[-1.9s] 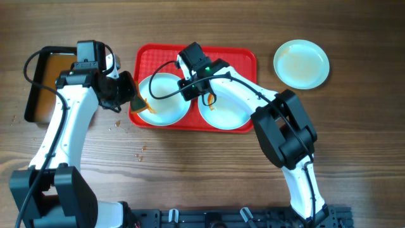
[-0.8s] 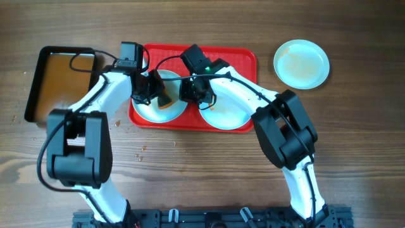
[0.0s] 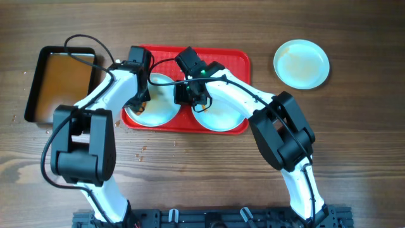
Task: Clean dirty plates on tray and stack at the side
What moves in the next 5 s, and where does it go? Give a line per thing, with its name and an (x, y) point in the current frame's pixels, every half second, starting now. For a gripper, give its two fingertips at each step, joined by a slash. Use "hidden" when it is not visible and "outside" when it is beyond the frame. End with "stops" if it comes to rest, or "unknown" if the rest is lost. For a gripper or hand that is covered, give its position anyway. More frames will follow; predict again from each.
light blue plate: (153, 99) (156, 99) (158, 98) (160, 97) (160, 97) (159, 99) (164, 76) (171, 47) (236, 36) (301, 38) (302, 64)
green and orange sponge: (139, 103) (144, 99) (148, 95) (151, 94) (149, 103) (140, 94) (140, 99) (143, 108) stops
robot's left gripper: (128, 101)/(128, 101) (156, 93)/(156, 93) (131, 99)/(131, 99) (139, 89)/(140, 89) (145, 103)/(146, 102) (120, 87)/(120, 87) (132, 104)/(132, 104) (141, 101)/(141, 101) stops
robot's right gripper: (181, 101)/(181, 101) (185, 99)/(185, 99) (184, 99)/(184, 99) (187, 98)/(187, 98) (187, 98)/(187, 98) (186, 98)/(186, 98) (201, 42)/(201, 42) (184, 22)/(184, 22) (211, 29)/(212, 28) (343, 48)/(344, 48) (313, 59)/(325, 71)

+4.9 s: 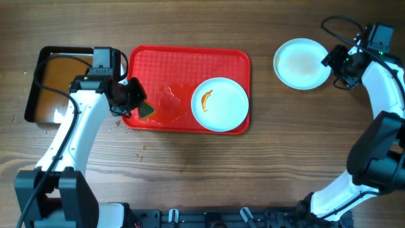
light blue plate: (220, 104) (220, 104) (220, 104) (202, 103) (195, 103) (190, 101) (174, 101) (170, 101) (171, 101) (172, 100) (173, 98)
green and orange sponge: (144, 108) (144, 108) (144, 108) (144, 108) (144, 108) (144, 108) (146, 106) (154, 108) (161, 106) (162, 101) (161, 94)
robot's left gripper: (141, 100)/(141, 100) (141, 99)/(141, 99) (141, 99)/(141, 99) (141, 99)/(141, 99) (141, 100)/(141, 100) (141, 100)/(141, 100) (141, 99)/(141, 99) (154, 100)/(154, 100) (156, 96)/(156, 96) (168, 92)/(169, 92) (172, 94)/(172, 94)
robot's right gripper: (324, 59)/(338, 72) (241, 85)/(253, 87) (236, 94)/(247, 92) (218, 103)/(231, 102) (210, 115)/(224, 119) (207, 118)/(215, 121) (199, 99)/(199, 99) (191, 103)/(199, 101) (194, 99)/(194, 99) (206, 95)/(206, 95) (205, 97)/(205, 97)

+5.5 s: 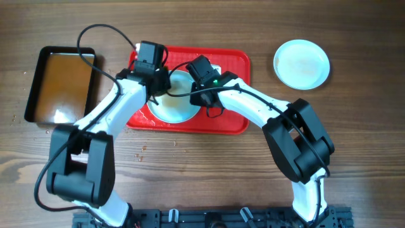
light blue plate: (175, 96) (175, 96) (175, 96) (179, 87) (184, 78) (189, 69) (203, 41) (202, 70) (188, 97) (184, 95) (180, 93)
green and orange sponge: (159, 87) (173, 93) (133, 67) (139, 78) (145, 89) (151, 100) (151, 100) (151, 101) (156, 92) (161, 96) (165, 99)
robot's left gripper: (158, 78)/(158, 78) (171, 85)/(171, 85) (133, 67)/(133, 67) (167, 99)/(167, 99) (127, 85)/(127, 85) (146, 92)/(147, 92) (148, 93)/(148, 93) (148, 93)/(148, 93) (155, 84)/(155, 84) (180, 98)/(180, 98) (162, 97)/(162, 97)
robot's right gripper: (202, 98)/(203, 98) (203, 98)/(203, 98) (203, 97)/(203, 97) (203, 97)/(203, 97) (202, 98)/(203, 98) (215, 56)/(216, 56) (209, 24)/(209, 23) (225, 57)/(225, 57) (215, 92)/(215, 92) (209, 93)/(209, 93) (209, 93)/(209, 93)

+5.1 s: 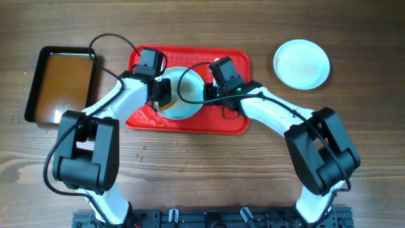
light blue plate: (179, 93) (176, 89) (176, 89) (176, 90) (177, 93) (175, 94) (174, 95) (172, 96) (172, 96) (175, 91) (195, 64)
green and orange sponge: (166, 100) (160, 84) (165, 81) (168, 87) (165, 91) (163, 89) (160, 86) (159, 89) (159, 102) (145, 82) (129, 94)
robot's left gripper: (161, 92)/(161, 92) (160, 80)/(160, 80) (164, 60)/(164, 60) (166, 81)/(166, 81) (166, 84)/(166, 84) (169, 91)/(169, 91) (144, 81)/(144, 81) (159, 74)/(159, 74) (157, 104)/(157, 104) (143, 61)/(143, 61) (125, 86)/(125, 86)
robot's right gripper: (209, 93)/(209, 93) (209, 97)/(210, 97) (209, 97)/(210, 97) (194, 72)/(206, 68) (201, 86)/(202, 86) (200, 88)/(200, 88) (197, 89)/(197, 89) (198, 89)/(198, 89) (198, 89)/(198, 89) (198, 90)/(198, 90) (223, 50)/(223, 50)

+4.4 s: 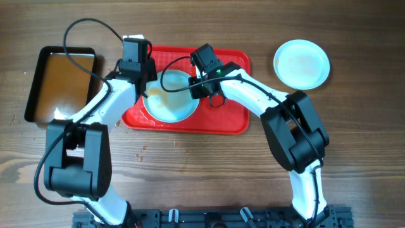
light blue plate: (171, 96) (191, 69) (204, 47) (246, 41) (294, 59) (302, 63) stops
green and orange sponge: (148, 79) (132, 91) (142, 95) (149, 96) (149, 96) (135, 85) (85, 95) (62, 99) stops
robot's left gripper: (141, 66)/(141, 66) (123, 84)/(123, 84) (146, 87)/(146, 87) (147, 87)/(147, 87) (147, 87)/(147, 87) (132, 76)/(132, 76) (62, 88)/(62, 88) (45, 82)/(63, 59) (77, 121)/(88, 91) stops
robot's right gripper: (197, 89)/(198, 89) (213, 66)/(213, 66) (218, 18)/(218, 18) (262, 32)/(262, 32) (341, 60)/(341, 61) (253, 68)/(265, 73) (179, 103)/(194, 99) (174, 99)/(193, 94) (206, 113)/(227, 103) (212, 131)/(245, 116) (218, 104)/(251, 92)

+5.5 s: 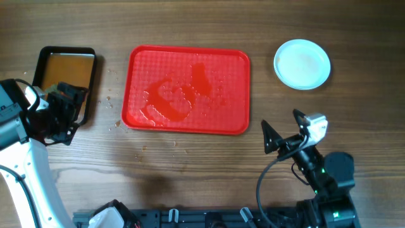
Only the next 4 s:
robot's left gripper: (78, 122)/(88, 91) (78, 122)/(88, 91) (78, 122)/(88, 91) (78, 122)/(88, 91) (88, 113)/(109, 91) (113, 122)/(139, 119) (113, 125)/(142, 123) (110, 120)/(143, 122) (98, 122)/(133, 120)
robot's right gripper: (263, 120)/(293, 110) (280, 118)/(310, 114) (289, 116)/(324, 113) stops

